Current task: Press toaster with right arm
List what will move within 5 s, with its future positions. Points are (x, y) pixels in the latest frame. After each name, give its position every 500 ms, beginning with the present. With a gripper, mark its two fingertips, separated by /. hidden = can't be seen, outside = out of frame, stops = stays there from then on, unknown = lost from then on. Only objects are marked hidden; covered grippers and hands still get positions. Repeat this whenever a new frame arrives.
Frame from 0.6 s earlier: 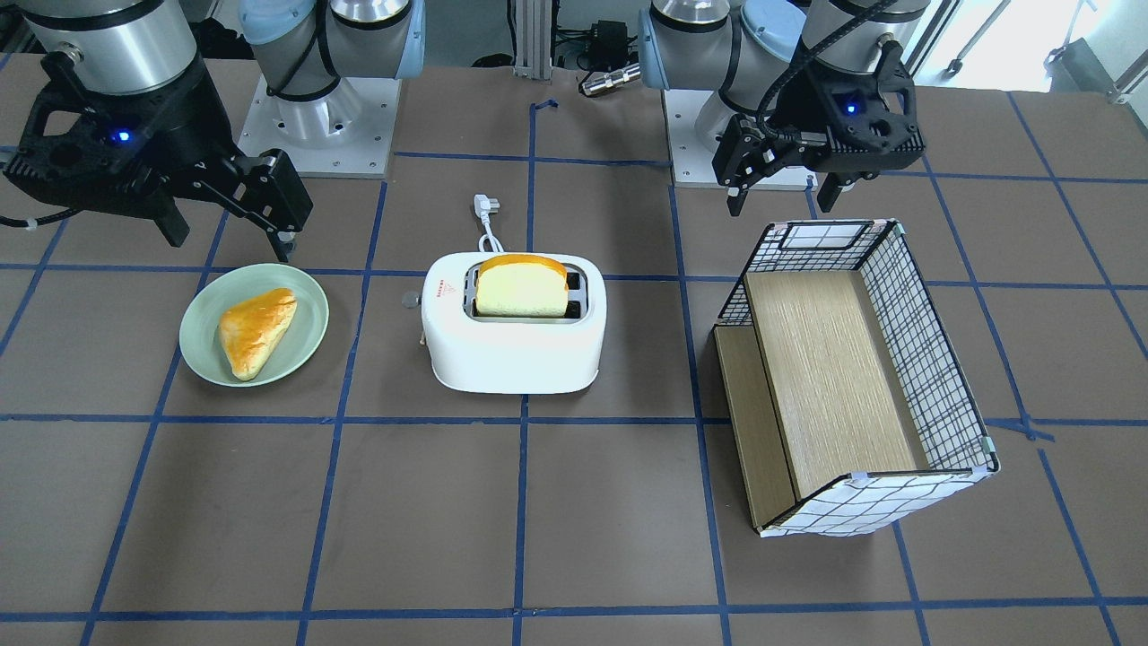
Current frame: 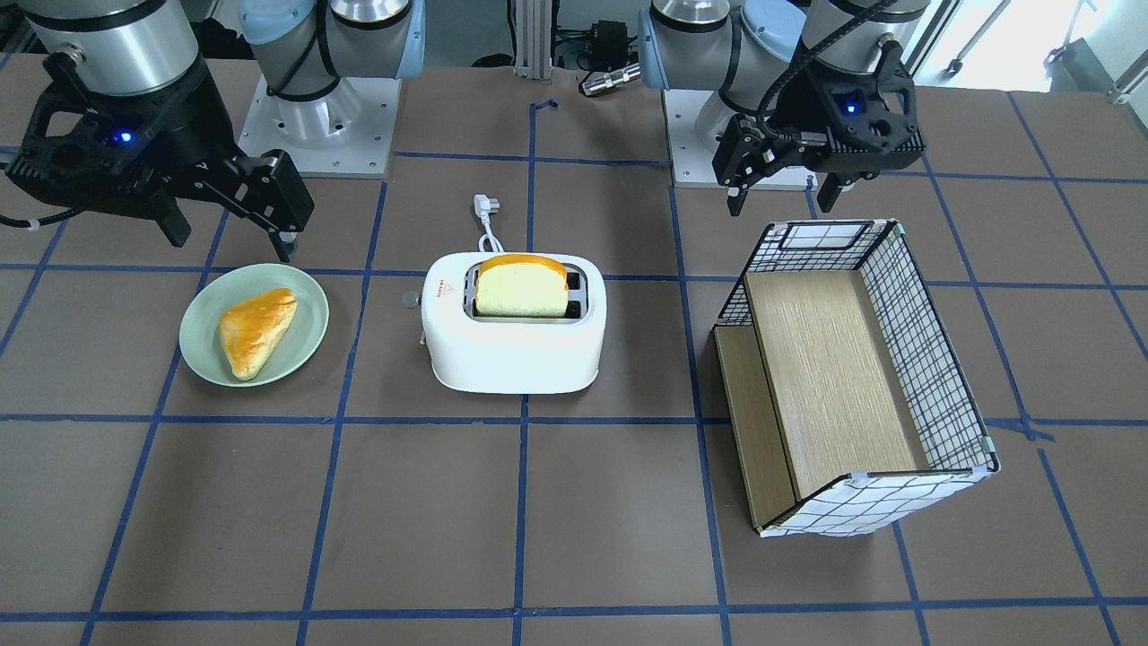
robot's right gripper: (289, 257)/(190, 242) (291, 258)/(193, 243) (331, 253)/(275, 249) (353, 271)/(352, 271) (378, 290)/(377, 290) (400, 300)/(400, 300) (410, 298)/(410, 298) (413, 299)/(413, 299) (412, 308)/(412, 308) stops

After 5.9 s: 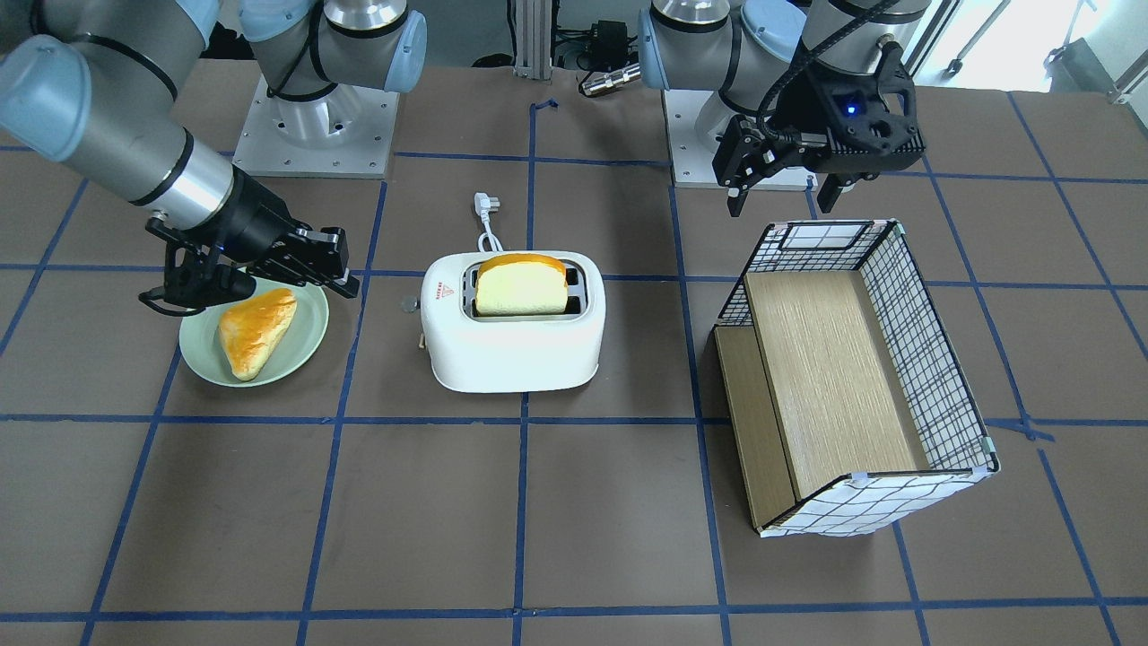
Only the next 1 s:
robot's right gripper: (355, 292)/(355, 292) (271, 227)/(271, 227) (232, 195)/(220, 194)

